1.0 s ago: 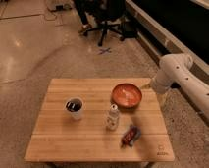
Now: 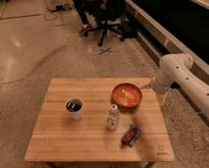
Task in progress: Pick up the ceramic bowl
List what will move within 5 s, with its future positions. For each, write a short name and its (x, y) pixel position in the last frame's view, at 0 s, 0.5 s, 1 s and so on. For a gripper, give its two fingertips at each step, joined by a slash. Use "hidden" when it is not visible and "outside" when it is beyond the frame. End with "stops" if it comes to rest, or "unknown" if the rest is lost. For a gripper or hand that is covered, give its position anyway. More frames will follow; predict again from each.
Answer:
orange ceramic bowl: (127, 96) (127, 96) (127, 96) (127, 96) (127, 96) (127, 96) (127, 96) (125, 96) (121, 97) (121, 90) (121, 85)
robot's right gripper: (156, 103)/(137, 89) (156, 103)/(137, 89) (156, 103)/(137, 89) (156, 103)/(137, 89) (149, 99)/(131, 87) (145, 102)/(127, 91) (144, 108)/(126, 97) (136, 107)/(127, 102) (131, 102)/(130, 101) (131, 95)/(130, 94) (133, 88)/(132, 87)

